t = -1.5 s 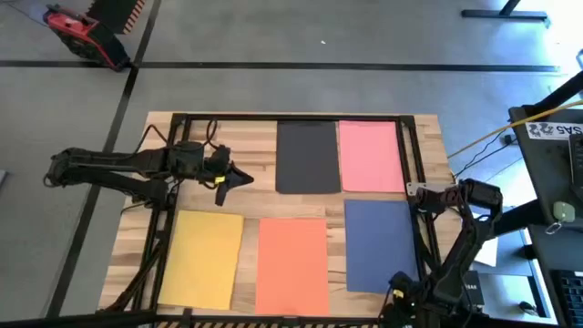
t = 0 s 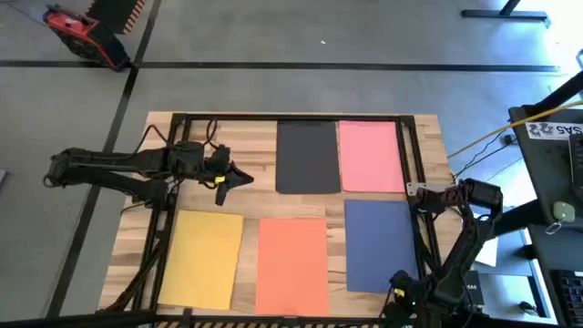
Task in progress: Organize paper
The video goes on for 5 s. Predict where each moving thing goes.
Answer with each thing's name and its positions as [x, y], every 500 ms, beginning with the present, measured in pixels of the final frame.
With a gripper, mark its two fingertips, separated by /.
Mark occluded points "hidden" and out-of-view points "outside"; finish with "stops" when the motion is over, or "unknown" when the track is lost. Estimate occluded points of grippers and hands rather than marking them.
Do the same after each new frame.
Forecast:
left gripper: [253, 180]/[253, 179] [253, 180]/[253, 179] [253, 180]/[253, 179] [253, 181]/[253, 179] [253, 181]/[253, 179] [253, 181]/[253, 179] [253, 181]/[253, 179] [253, 181]/[253, 179] [254, 178]/[254, 176] [255, 171]/[255, 168] [249, 165]/[249, 163]
right gripper: [387, 306]/[384, 303] [387, 306]/[384, 304] [387, 307]/[384, 304] [387, 307]/[385, 304] [388, 305]/[385, 302] [390, 302]/[387, 299] [390, 300]/[387, 297] [390, 299]/[387, 296] [382, 290]/[379, 288] [362, 269]/[360, 266] [340, 231]/[339, 228]

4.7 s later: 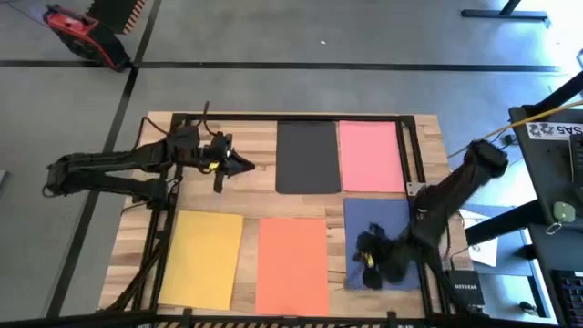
left gripper: [255, 168]/[255, 165] [245, 164]/[245, 161] [237, 167]/[237, 165] [231, 166]/[231, 164] [225, 164]/[225, 162] [222, 159]/[222, 157] stops
right gripper: [353, 261]/[352, 258] [331, 210]/[330, 209] [339, 194]/[339, 192] [347, 185]/[347, 183] [352, 177]/[352, 174] [356, 170]/[356, 167] stops

